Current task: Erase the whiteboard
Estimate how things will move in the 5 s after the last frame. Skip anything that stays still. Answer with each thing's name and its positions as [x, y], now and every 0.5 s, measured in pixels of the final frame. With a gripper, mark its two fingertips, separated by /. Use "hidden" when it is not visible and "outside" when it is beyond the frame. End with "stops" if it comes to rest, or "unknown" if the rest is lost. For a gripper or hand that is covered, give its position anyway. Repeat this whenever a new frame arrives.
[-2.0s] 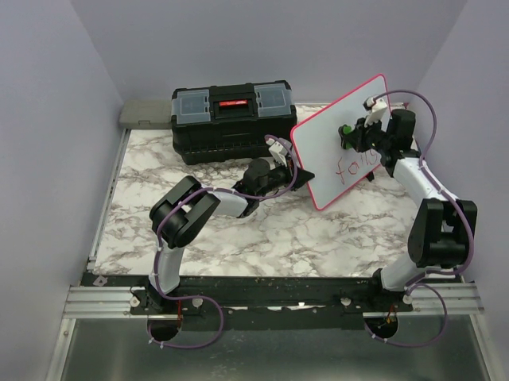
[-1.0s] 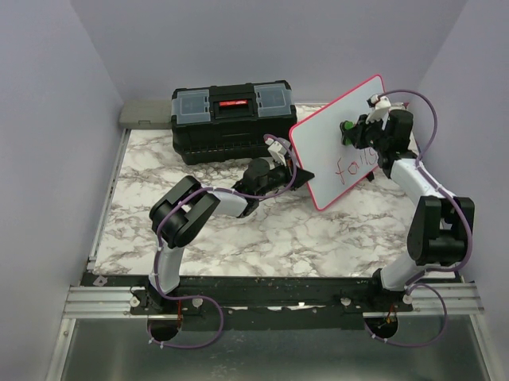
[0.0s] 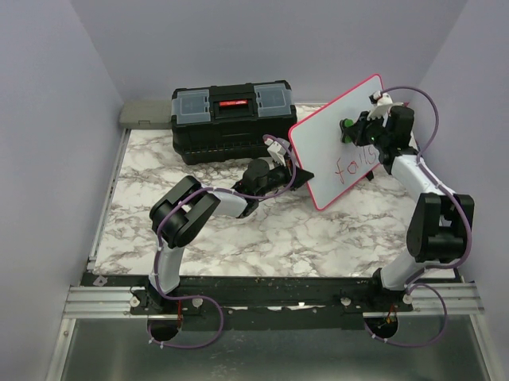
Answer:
robot's right gripper: [347, 130]/[348, 130] [344, 144]/[345, 143] [342, 132]/[343, 131] [348, 133]/[349, 133] [340, 136]/[341, 136] [354, 129]/[355, 129] [342, 142]/[343, 142] [348, 124]/[349, 124] [345, 137]/[346, 136] [345, 130]/[346, 130] [351, 132]/[352, 132]

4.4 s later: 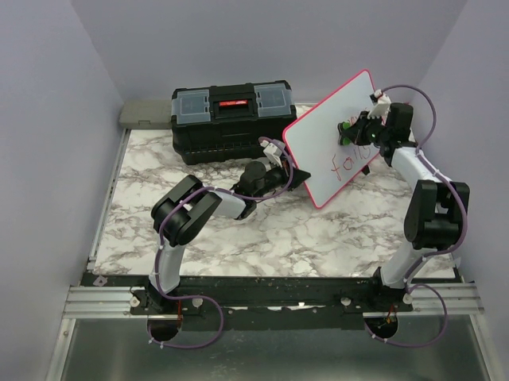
green and black eraser: [344, 133] [343, 130] [343, 126] [344, 127] [349, 132] [352, 132] [353, 130] [347, 134] [346, 121] [353, 129] [349, 130]
robot's right gripper: [343, 132]/[344, 132] [353, 128]/[354, 128] [340, 141]/[341, 140] [348, 119]/[349, 118] [352, 131]/[353, 131] [345, 131]/[346, 131] [353, 123]/[354, 123] [345, 137]/[346, 136] [345, 117]/[346, 117] [353, 129]/[354, 129] [344, 133]/[345, 133]

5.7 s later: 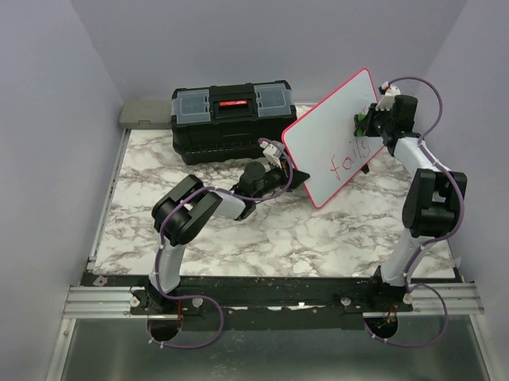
green and black eraser: [360, 124] [353, 135] [360, 130] [356, 126] [358, 118] [359, 129] [358, 133] [357, 134] [355, 135] stops
robot's right gripper: [358, 124]/[360, 124] [351, 135]/[352, 135] [360, 130]/[361, 130] [356, 126]/[357, 126] [358, 117]/[360, 117] [358, 130]/[359, 129] [352, 128]/[353, 128] [361, 121]/[362, 121] [351, 134]/[352, 134] [359, 118]/[360, 118] [350, 138]/[351, 138]

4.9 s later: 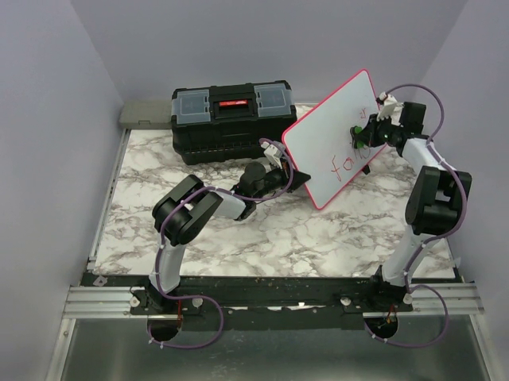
green and black eraser: [356, 137] [356, 116] [367, 116] [368, 117] [366, 115] [368, 123] [360, 127] [371, 113] [363, 129] [363, 114] [366, 112]
robot's right gripper: [355, 137]/[355, 136] [350, 121]/[351, 121] [367, 112]/[369, 112] [359, 130]/[360, 130] [364, 115]/[365, 115] [367, 124]/[369, 123] [355, 127]/[356, 127] [371, 113]/[372, 113] [361, 130]/[362, 129] [363, 114]/[364, 115] [372, 113]/[373, 114]

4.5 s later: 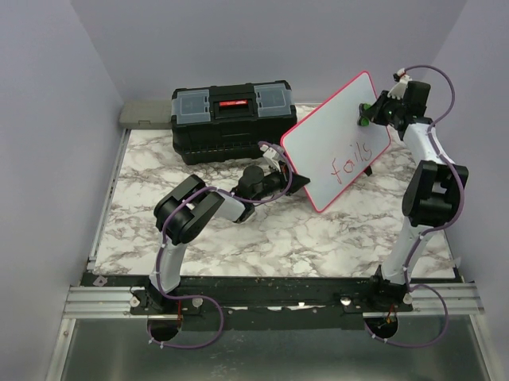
green and black eraser: [363, 114] [366, 112] [369, 110] [364, 120] [343, 131] [323, 139] [313, 146] [303, 154] [312, 161] [319, 168] [321, 172]
robot's right gripper: [363, 114]/[364, 114] [371, 114]/[372, 114] [367, 111]/[368, 111] [368, 113]/[369, 112] [326, 155]/[327, 154] [339, 117]/[341, 117] [359, 126]/[360, 126] [302, 155]/[302, 154] [309, 177]/[310, 176] [322, 161]/[323, 161] [317, 178]/[318, 177]

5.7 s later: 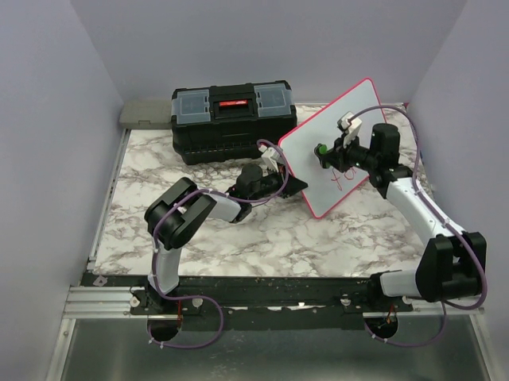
pink-framed whiteboard: [339, 148] [344, 146] [346, 141] [343, 136] [341, 136] [336, 138] [334, 139] [331, 140] [330, 139] [330, 140] [335, 143]
green and black eraser: [322, 155] [337, 148] [341, 150] [341, 152] [341, 152] [341, 152] [342, 153] [343, 153] [344, 153] [345, 155] [345, 160]
robot's left gripper: [307, 183]/[307, 183] [307, 178]/[307, 178] [309, 167]/[309, 167] [302, 159]/[302, 159] [298, 166]/[298, 166] [297, 168]/[297, 168] [293, 166]/[296, 167] [291, 158]/[299, 158] [296, 155]/[302, 154] [300, 156]/[300, 156] [303, 154]/[303, 154]
robot's right gripper: [323, 155]/[324, 154] [337, 149]/[338, 148] [340, 150]/[341, 149] [341, 151]/[342, 150] [342, 152]/[343, 151] [342, 152]/[343, 152] [342, 152]/[343, 152] [343, 153]/[344, 152] [344, 153]/[345, 152] [345, 152]/[346, 152] [345, 162]/[346, 162]

